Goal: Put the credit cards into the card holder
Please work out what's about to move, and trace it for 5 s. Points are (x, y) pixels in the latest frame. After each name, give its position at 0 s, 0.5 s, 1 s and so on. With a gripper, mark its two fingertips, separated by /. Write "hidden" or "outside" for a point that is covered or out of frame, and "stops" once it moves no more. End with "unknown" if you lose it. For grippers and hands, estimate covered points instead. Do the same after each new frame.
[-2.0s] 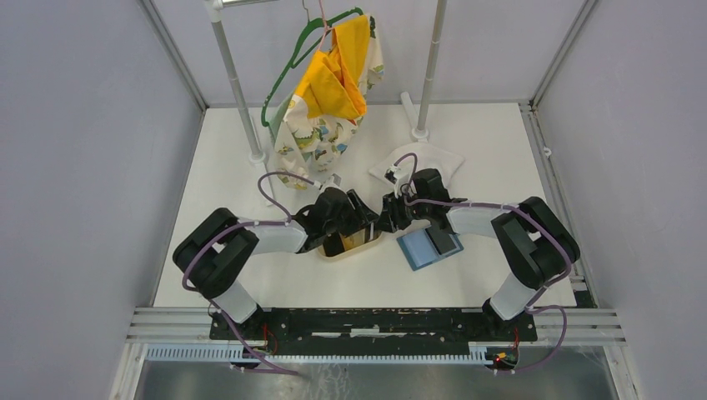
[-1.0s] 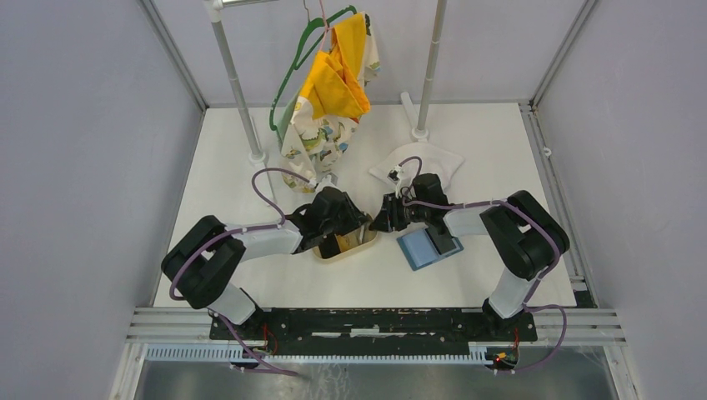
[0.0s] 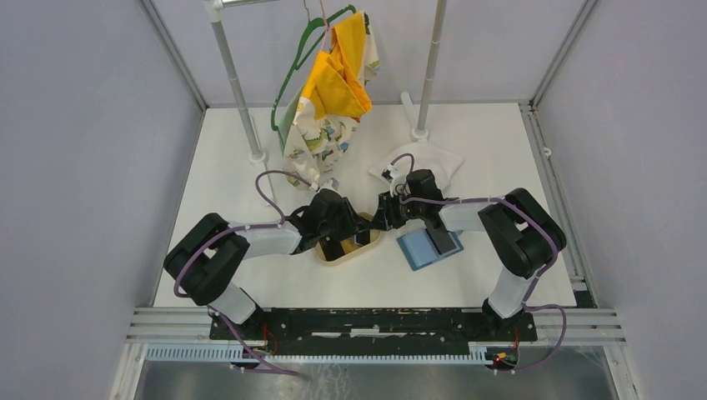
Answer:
black credit card: (361, 231) (360, 231) (357, 231) (352, 231) (346, 232) (335, 231) (352, 211) (372, 197) (385, 194) (384, 201) (383, 211)
robot's left gripper: (361, 230)/(367, 227) (363, 233)/(369, 230) (360, 231)/(364, 228) (355, 230)/(357, 228) (349, 233)/(349, 233) (335, 229)/(335, 229) (351, 209)/(351, 209) (371, 195)/(371, 195) (385, 193)/(385, 193) (389, 197)/(393, 200) (382, 211)/(382, 211)
robot's right gripper: (369, 226)/(375, 223) (369, 226)/(375, 223) (370, 226)/(375, 222) (370, 226)/(375, 222) (370, 226)/(376, 222) (372, 219)/(378, 209) (380, 222)/(382, 189) (379, 229)/(382, 208) (380, 218)/(381, 212) (381, 219)/(381, 219) (382, 230)/(382, 230)

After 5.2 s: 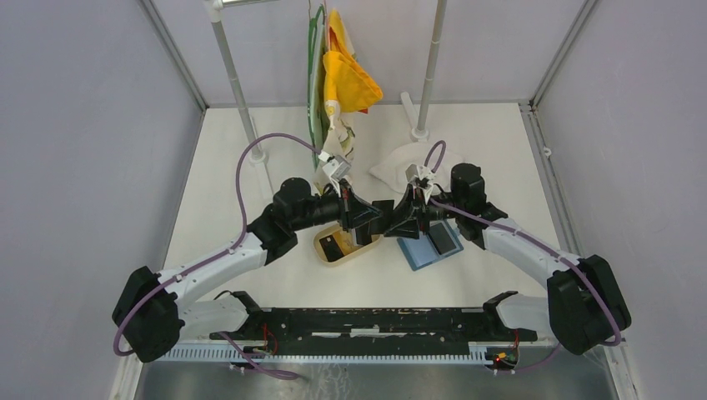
black credit card: (382, 215) (383, 222) (407, 226) (432, 231) (439, 238) (439, 238) (438, 239) (438, 240) stops
robot's left gripper: (382, 213)/(382, 213) (385, 218)/(385, 218) (364, 212)/(379, 220) (386, 238)/(400, 244) (418, 246)/(426, 250) (412, 247)/(413, 248) (407, 246)/(407, 246) stops
robot's right gripper: (384, 233)/(383, 223) (387, 214)/(386, 211) (400, 193)/(400, 193) (432, 224)/(432, 224) (439, 229)/(439, 229) (438, 226)/(438, 226) (439, 231)/(439, 231) (442, 228)/(442, 228) (438, 232)/(438, 232) (435, 232)/(435, 232) (432, 233)/(433, 233)

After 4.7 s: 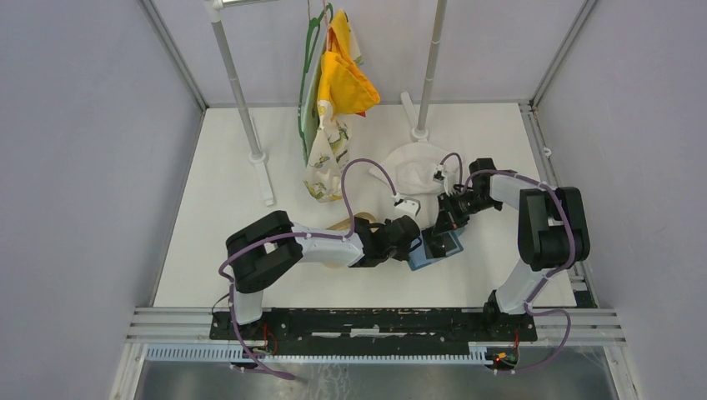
black credit card: (434, 243) (433, 243) (431, 244) (429, 245) (425, 246) hidden hidden hidden hidden hidden (413, 233)
robot's left gripper: (407, 247)/(407, 247) (407, 247)/(407, 247) (407, 246)/(407, 246) (407, 247)/(411, 249) (438, 246)/(438, 246) (447, 245)/(447, 245) (443, 242)/(446, 242) (437, 240)/(441, 241) (428, 237)/(434, 239) (423, 236)/(431, 238) (403, 222)/(406, 222)
robot's right gripper: (433, 233)/(433, 233) (433, 233)/(433, 233) (430, 234)/(431, 234) (427, 235)/(428, 234) (426, 235)/(428, 234) (426, 234)/(428, 234) (426, 234)/(428, 233) (424, 233)/(426, 232) (426, 228)/(429, 225) (429, 220)/(432, 216) (431, 204)/(433, 201)

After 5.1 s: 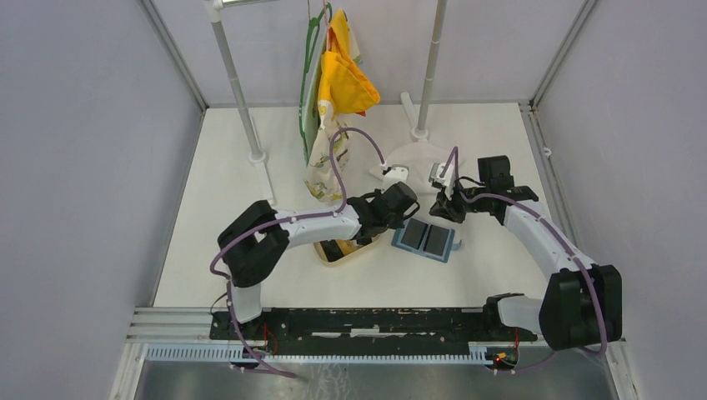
robot's left gripper: (396, 215)/(396, 216) (393, 225)/(393, 225) (401, 233)/(401, 233) (399, 241)/(399, 241) (393, 235)/(398, 236) (405, 237)/(411, 238) (407, 238)/(416, 239) stops
robot's right gripper: (430, 212)/(430, 210) (428, 228)/(428, 227) stops

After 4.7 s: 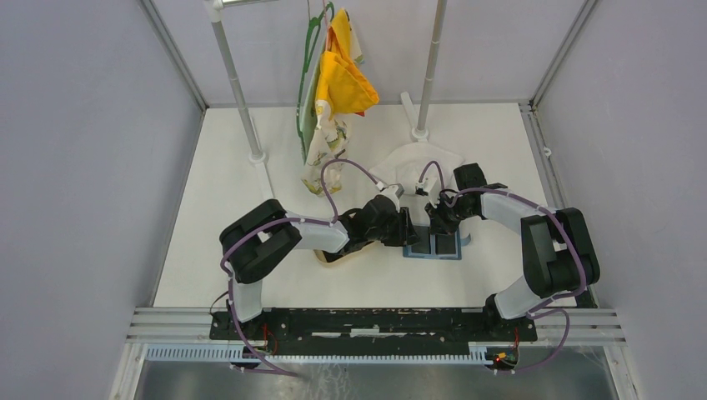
robot's left gripper: (410, 240)/(420, 240) (410, 240)/(421, 240) (411, 241)/(422, 241) (414, 240)/(425, 240) (425, 234)/(435, 235) (432, 234)/(440, 235) (437, 236)/(439, 236) stops
robot's right gripper: (430, 232)/(431, 231) (430, 232)/(431, 231) (430, 232)/(430, 231) (430, 232)/(430, 230) (434, 231)/(435, 229) (436, 230)/(439, 226) (437, 229)/(440, 225) (441, 228)/(444, 223) stops

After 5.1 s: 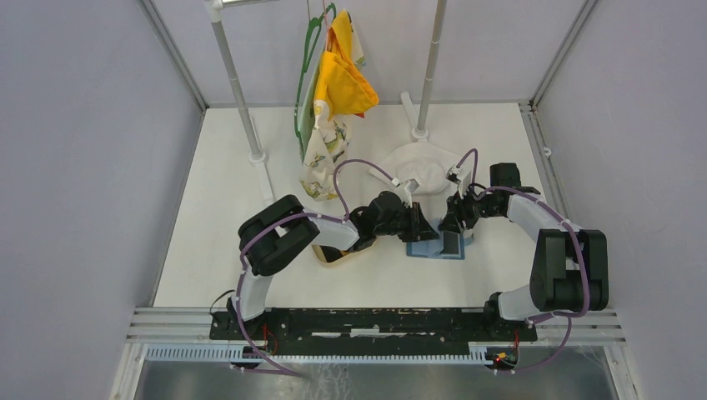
robot's left gripper: (437, 237)/(438, 237) (428, 241)/(430, 241) (426, 238)/(429, 238) (427, 233)/(429, 233) (425, 233)/(428, 233) (425, 234)/(428, 234) (425, 235)/(428, 235) (439, 240)/(442, 242) (439, 239)/(440, 240) (420, 240)/(420, 241) (419, 241)/(420, 241)
robot's right gripper: (439, 227)/(445, 218) (442, 226)/(450, 217) (445, 226)/(454, 215) (449, 218)/(457, 206) (447, 231)/(452, 223) (445, 235)/(450, 228) (434, 238)/(438, 232) (408, 247)/(408, 241) (438, 224)/(445, 210) (444, 233)/(451, 222) (442, 233)/(446, 226)

